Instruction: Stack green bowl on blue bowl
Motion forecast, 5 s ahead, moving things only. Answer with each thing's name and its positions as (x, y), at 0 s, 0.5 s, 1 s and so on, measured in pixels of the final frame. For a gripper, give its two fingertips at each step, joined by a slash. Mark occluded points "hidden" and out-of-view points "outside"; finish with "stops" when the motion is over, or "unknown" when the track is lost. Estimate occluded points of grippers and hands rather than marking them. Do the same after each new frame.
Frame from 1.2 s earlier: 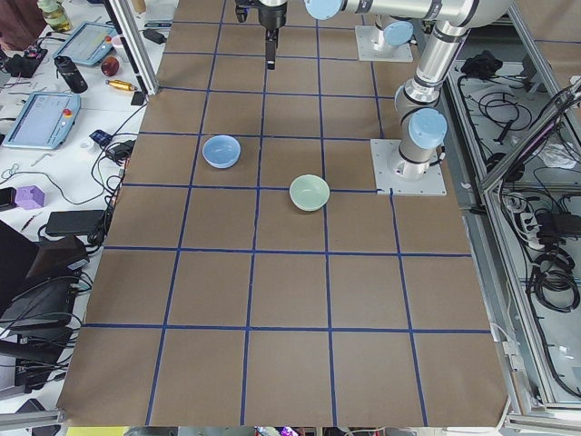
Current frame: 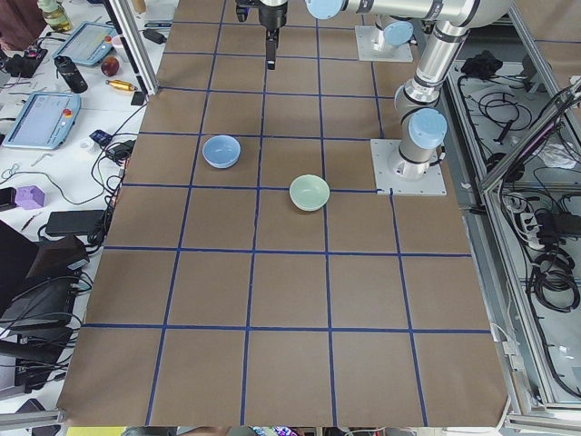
green bowl: (310, 193) (310, 193) (310, 193) (310, 193) (311, 192) (312, 192) (294, 178) (271, 161) (252, 151) (233, 146) (222, 146)
robot's left gripper: (271, 71)/(273, 52) (275, 111)/(277, 90) (283, 178)/(286, 155) (298, 209)/(302, 186) (306, 217)/(309, 195) (311, 210)/(311, 206) (306, 206)/(306, 205) (279, 182)/(279, 181) (243, 163)/(243, 163) (225, 158)/(225, 157) (221, 159)/(221, 158)

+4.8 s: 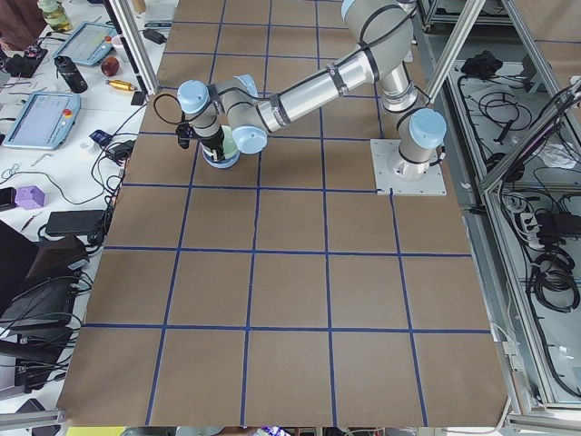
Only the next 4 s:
robot's left gripper: (222, 159)/(222, 158) (221, 160)/(221, 159) (218, 164)/(218, 148) (225, 130)/(226, 111) (252, 81)/(253, 62) (269, 68)/(270, 50) stops

